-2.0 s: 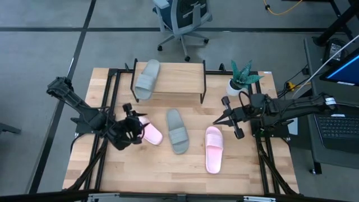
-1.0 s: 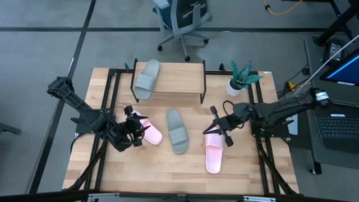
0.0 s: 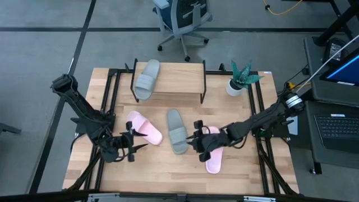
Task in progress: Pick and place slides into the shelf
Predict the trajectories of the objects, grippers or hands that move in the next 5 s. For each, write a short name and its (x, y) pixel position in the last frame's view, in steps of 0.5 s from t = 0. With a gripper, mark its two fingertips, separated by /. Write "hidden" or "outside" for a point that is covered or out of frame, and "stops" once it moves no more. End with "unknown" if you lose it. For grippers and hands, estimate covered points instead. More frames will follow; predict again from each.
gray slide sandal: (178, 131) (178, 131) (178, 131) (177, 131) (177, 131) (176, 130) (175, 127) (175, 126) (173, 121) (170, 113) (167, 97)
robot's right gripper: (187, 143)/(186, 139) (184, 146)/(183, 138) (183, 146)/(183, 138) (183, 144)/(183, 137) (182, 139)/(182, 132) (180, 138)/(181, 131) (181, 134)/(181, 130) (181, 132)/(181, 131) (175, 130)/(175, 130) (173, 120)/(173, 120) (173, 97)/(173, 97)

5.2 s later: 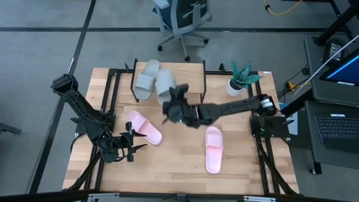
gray slide sandal: (166, 88) (169, 77) (169, 75) (169, 76) (168, 77) (167, 78) (167, 80) (166, 81) (165, 83) stops
robot's right gripper: (170, 88)/(171, 87) (174, 75)/(174, 75) (174, 73)/(174, 73) (174, 73)/(174, 73) (174, 73)/(174, 73) (172, 77)/(172, 76) (172, 83)/(172, 83) (171, 85)/(171, 85) (169, 90)/(169, 90) (167, 93)/(167, 93) (167, 93)/(167, 93)

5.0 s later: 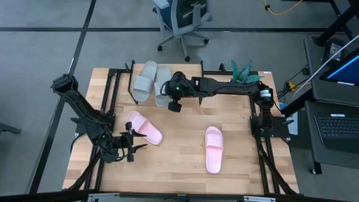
robot's left gripper: (147, 137)/(148, 144) (147, 138)/(147, 146) (147, 138)/(147, 146) (147, 138)/(148, 145) (155, 128)/(156, 135) (162, 118)/(162, 126) (169, 115)/(169, 121) (169, 108)/(170, 115) (171, 113)/(171, 120) (168, 116)/(167, 124) (161, 120)/(160, 129)
robot's right gripper: (167, 93)/(167, 93) (166, 97)/(167, 92) (165, 92)/(167, 85) (177, 86)/(177, 86) (188, 78)/(188, 77) (193, 86)/(193, 86) (194, 85)/(194, 84) (194, 85)/(194, 84) (194, 86)/(194, 85) (196, 87)/(196, 87) (212, 108)/(212, 108)

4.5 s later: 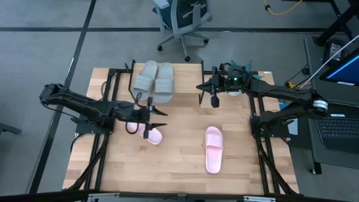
robot's left gripper: (168, 116)/(167, 124) (161, 120)/(160, 129) (159, 127)/(157, 136) (158, 127)/(157, 136) (159, 123)/(158, 131) (155, 119)/(156, 128) (152, 123)/(154, 130) (143, 123)/(147, 129) (141, 130)/(146, 135) (141, 130)/(146, 135) (135, 129)/(140, 134)
robot's right gripper: (196, 87)/(196, 87) (212, 108)/(212, 108) (211, 126)/(211, 126) (214, 137)/(214, 137) (210, 138)/(210, 138) (208, 124)/(208, 124) (206, 113)/(206, 112) (206, 107)/(206, 107) stops

